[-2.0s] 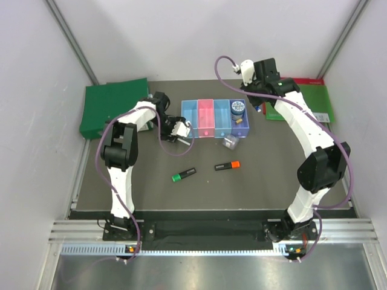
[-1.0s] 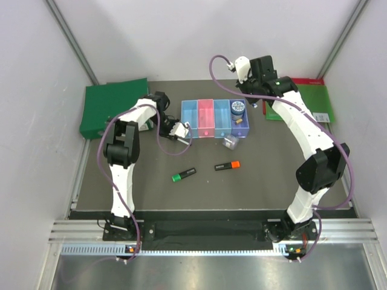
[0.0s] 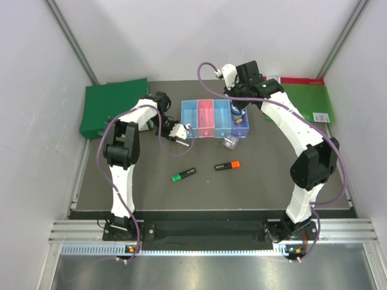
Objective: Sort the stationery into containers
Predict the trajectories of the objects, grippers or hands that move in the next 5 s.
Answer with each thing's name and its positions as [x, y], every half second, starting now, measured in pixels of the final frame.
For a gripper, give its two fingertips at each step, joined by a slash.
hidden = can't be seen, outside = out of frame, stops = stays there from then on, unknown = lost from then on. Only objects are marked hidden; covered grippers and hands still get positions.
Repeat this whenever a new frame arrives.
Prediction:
white pen with blue cap: [236, 106] [222, 112] [217, 112] [219, 115] stops
white pen with black cap: [181, 143] [180, 145] [183, 136] [187, 124] [189, 116] [212, 106] [224, 104] [223, 111] [224, 118] stops
robot's left gripper: [171, 139]/[170, 140] [169, 143]/[168, 145] [173, 138]/[173, 141] [175, 129]/[175, 132] [177, 123]/[178, 126] [206, 121]/[207, 122] [220, 109]/[222, 109] [220, 118]/[221, 118] [220, 117]/[223, 117] [210, 117]/[214, 124] [173, 167]/[178, 182]
robot's right gripper: [235, 104]/[235, 103] [222, 113]/[222, 112] [216, 113]/[217, 113] [221, 112]/[222, 111] [219, 113]/[231, 105] [255, 84]/[273, 76] [263, 93]/[282, 86] [267, 92]/[287, 85] [269, 91]/[288, 85] [269, 115]/[286, 105] [275, 126]/[293, 113]

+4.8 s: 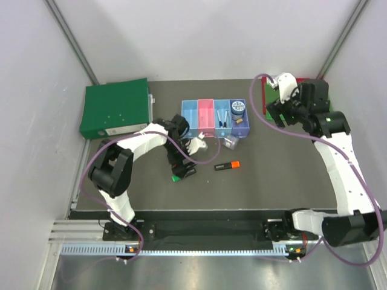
green highlighter: [184, 175] [184, 175] [184, 175] [184, 170] [183, 156] [172, 118] [184, 106] [189, 110] [191, 113] stops
robot's left gripper: [178, 163]/[183, 178] [173, 169]/[178, 185] [176, 171]/[180, 181] [178, 174]/[179, 177] [177, 161]/[179, 165] [169, 123]/[172, 125] [184, 111]/[187, 111] [186, 118]/[190, 118] [188, 119]/[192, 119] stops
robot's right gripper: [275, 118]/[293, 105] [266, 157]/[276, 141] [262, 157]/[270, 140] [257, 156]/[264, 140] [254, 159]/[259, 140] [247, 165]/[248, 146] [238, 170]/[237, 153] [232, 167]/[231, 151] [229, 167]/[228, 155] [229, 168]/[228, 161] [228, 165]/[228, 164]

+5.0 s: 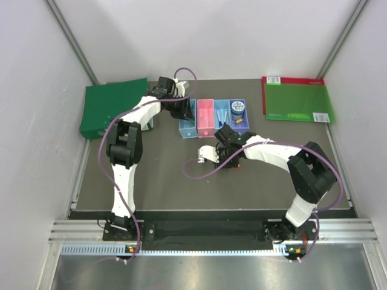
orange highlighter: [227, 164] [227, 164] [227, 164] [227, 164] [227, 164] [227, 163] [213, 130] [192, 111] [187, 102] [188, 110] [190, 113]
robot's left gripper: [189, 119]/[194, 119] [185, 113]/[197, 113] [176, 100]/[191, 101] [159, 99]/[175, 103] [150, 98]/[167, 104] [138, 95]/[156, 101] [134, 104]/[153, 111] [132, 111]/[151, 118] stops
robot's right gripper: [228, 165]/[228, 164] [226, 161]/[226, 161] [222, 152]/[223, 144] [228, 169]/[229, 151] [229, 173]/[228, 158] [228, 163]/[228, 161] [216, 133]/[217, 130] [190, 112]/[193, 110] [186, 104]/[188, 103] [188, 113]/[190, 112] [190, 114]/[192, 113]

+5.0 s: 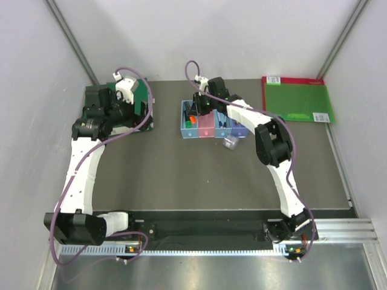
orange highlighter: [190, 113] [198, 119] stops
robot's left gripper: [134, 112]/[153, 119] [134, 113]/[153, 120] [136, 117]/[154, 125] [140, 119]/[157, 131] [137, 112]/[154, 125] stops
robot's right gripper: [190, 114]/[192, 113] [189, 117]/[198, 113] [198, 108]/[207, 100] [233, 158]/[238, 145] [234, 154]/[240, 142] [233, 153]/[240, 142] [230, 152]/[238, 141] [228, 149]/[237, 138] [224, 151]/[233, 141] [221, 151]/[232, 141] [223, 148]/[232, 141]

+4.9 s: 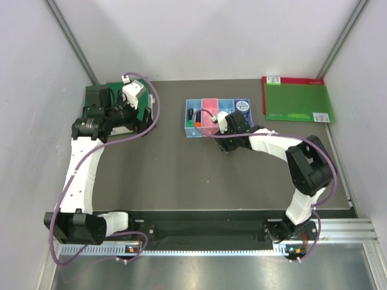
clear jar of paper clips: [227, 146] [229, 147] hidden hidden [226, 128] [225, 128] [225, 127] hidden hidden hidden hidden
robot's left gripper: [139, 112]/[156, 124] [142, 114]/[158, 127] [171, 123]/[178, 133] [208, 118]/[208, 127] [221, 123]/[220, 131] [227, 120]/[224, 127] [233, 122]/[227, 124] [229, 121]/[224, 121] [230, 125]/[226, 122] stops
robot's right gripper: [223, 148]/[232, 141] [228, 150]/[236, 142] [240, 147]/[247, 135] [236, 145]/[240, 132] [233, 138]/[237, 124] [232, 139]/[236, 125] [233, 138]/[237, 124] [232, 137]/[237, 124] [229, 133]/[233, 120] [229, 133]/[233, 119] [227, 137]/[234, 113]

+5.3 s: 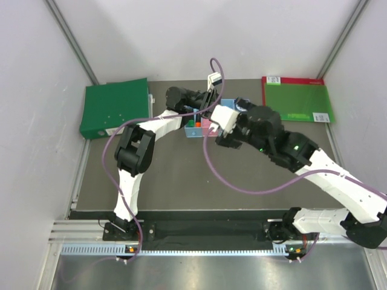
clear jar of paper clips: hidden hidden hidden hidden hidden hidden [209, 83] [207, 83] [205, 83] [209, 81] [215, 77]
robot's left gripper: [229, 125]/[227, 122] [221, 111]/[218, 110] [221, 104]/[218, 104] [218, 96]/[214, 98] [213, 87]/[209, 91] [210, 80]/[205, 85] [209, 78]/[204, 84] [208, 77]/[204, 83] [208, 78]/[203, 83] [196, 84]/[190, 90] [168, 101]/[165, 103]
robot's right gripper: [227, 130]/[239, 106] [228, 153]/[238, 133] [226, 121]/[233, 112] [223, 112]/[225, 106] [220, 99]/[222, 94] [217, 84]/[216, 78] [214, 90]/[213, 85] [209, 89]/[208, 85] [208, 89]/[207, 85] [209, 93]/[211, 89] [225, 94]/[232, 83]

